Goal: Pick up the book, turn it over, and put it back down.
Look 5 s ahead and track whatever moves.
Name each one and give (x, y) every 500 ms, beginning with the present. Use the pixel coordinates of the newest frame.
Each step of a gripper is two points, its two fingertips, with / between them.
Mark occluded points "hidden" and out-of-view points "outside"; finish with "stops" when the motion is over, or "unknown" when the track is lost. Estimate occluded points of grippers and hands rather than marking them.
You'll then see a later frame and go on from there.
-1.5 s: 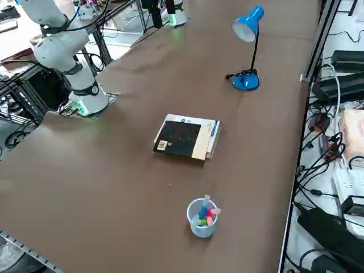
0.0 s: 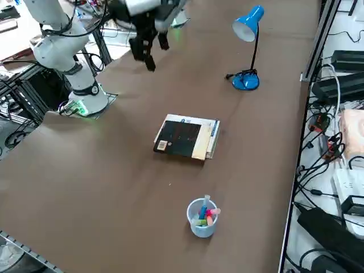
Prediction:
gripper: (152, 69)/(166, 48) (158, 115)/(168, 89) (164, 152)/(169, 128) (168, 161)/(172, 140) (170, 165)/(174, 147) (175, 162)/(178, 145) (178, 160)/(180, 143) (180, 157)/(182, 141) (180, 156)/(181, 142) (181, 152)/(182, 144) (180, 148)/(181, 145)

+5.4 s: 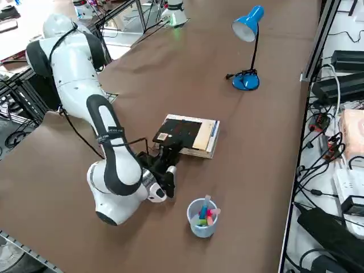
black book with beige band: (183, 134) (177, 133) (173, 128) (175, 116) (180, 111) (186, 112) (192, 114) (189, 119) (187, 121) (190, 118) (192, 119)
gripper: (180, 144)/(180, 142) (177, 140)/(177, 137) (173, 128)/(173, 125) (180, 104)/(180, 101) (189, 92)/(189, 91) (196, 98)/(196, 98) (198, 97)/(198, 98) (197, 103)/(197, 104) (193, 106)/(193, 108) (196, 101)/(196, 102) (197, 103)/(198, 105)

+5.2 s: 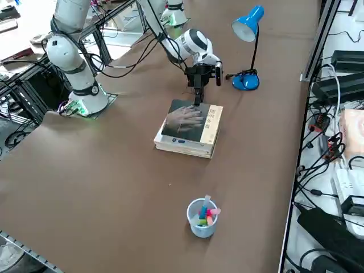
black book with beige band: (192, 121) (192, 123) (191, 124) (190, 126) (190, 127) stops
gripper: (197, 106)/(197, 107) (196, 107)/(197, 109) (195, 110)/(195, 111) (194, 111)/(194, 112) (193, 113)/(194, 114) (193, 113)/(194, 114) (193, 113)/(193, 115) (192, 114)/(193, 116) (191, 112)/(193, 118) (191, 106)/(195, 118) (192, 106)/(196, 118)

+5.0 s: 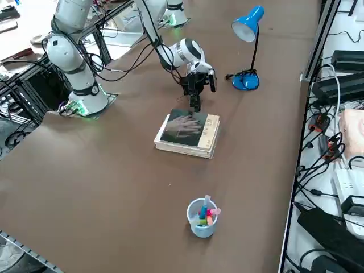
gripper: (192, 106)/(196, 118) (193, 106)/(198, 117) (191, 108)/(196, 118) (190, 107)/(196, 115) (190, 110)/(197, 118) (192, 110)/(199, 116) (189, 111)/(197, 116) (189, 113)/(198, 116) (189, 115)/(199, 115) (190, 114)/(201, 113) (189, 108)/(201, 105)

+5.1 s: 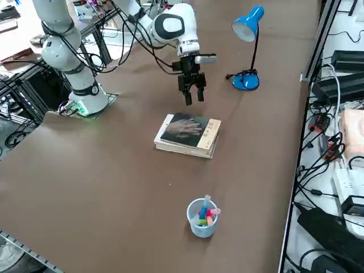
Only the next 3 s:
gripper: (189, 105)/(201, 102) (186, 95)/(198, 91) (178, 81)/(189, 73) (170, 55)/(181, 45) (168, 29)/(179, 17) (154, 17)/(168, 4) (158, 20)/(170, 7)

